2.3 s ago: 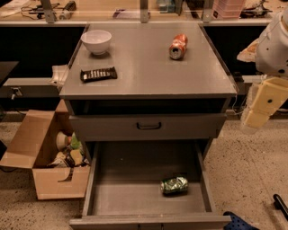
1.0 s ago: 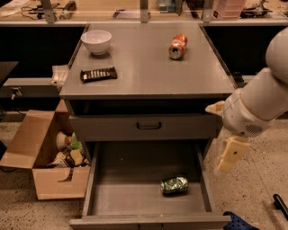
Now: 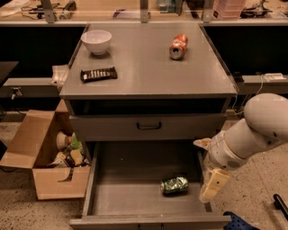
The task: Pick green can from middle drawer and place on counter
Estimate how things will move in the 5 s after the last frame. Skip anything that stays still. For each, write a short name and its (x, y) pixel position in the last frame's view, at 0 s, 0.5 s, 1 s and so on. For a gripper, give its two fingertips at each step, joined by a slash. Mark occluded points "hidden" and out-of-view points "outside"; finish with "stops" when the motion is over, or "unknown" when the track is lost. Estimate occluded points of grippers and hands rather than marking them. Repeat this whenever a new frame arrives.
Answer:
green can: (174, 185) (174, 185) (174, 185) (174, 185) (174, 185) (174, 185) (174, 186) (173, 184) (174, 182) (175, 178) (176, 176)
robot gripper: (194, 143)/(203, 200) (190, 147)/(200, 200) (185, 150)/(196, 200) (181, 154)/(193, 201) (178, 158)/(189, 203) (176, 160)/(186, 203) (175, 163)/(182, 199) (174, 169)/(178, 194) (174, 170)/(177, 191) (175, 168)/(179, 189) (175, 166)/(180, 187)

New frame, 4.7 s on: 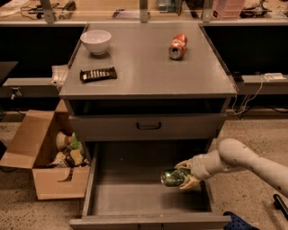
green can: (176, 177) (176, 175) (176, 170) (174, 162) (173, 154) (172, 149) (169, 136) (170, 119) (171, 111) (172, 92) (174, 74)
robot gripper: (175, 167)/(180, 188) (174, 165)/(181, 187) (173, 159)/(180, 181) (170, 151)/(178, 173) (168, 142)/(177, 165) (167, 137)/(176, 160) (164, 123)/(172, 147) (166, 106)/(173, 132) (166, 99)/(173, 125) (171, 79)/(171, 106) (175, 62)/(172, 89)

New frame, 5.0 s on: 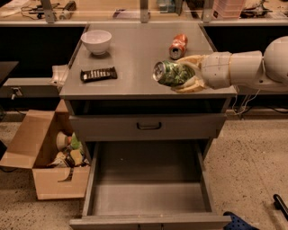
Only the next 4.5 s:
green can: (174, 74) (178, 69) (181, 66) (180, 65) (181, 61) (183, 57) stops
robot gripper: (175, 62)/(172, 89) (180, 59)/(175, 85) (184, 58)/(178, 81) (184, 57)/(177, 81) (185, 54)/(178, 75) (187, 52)/(180, 71) stops

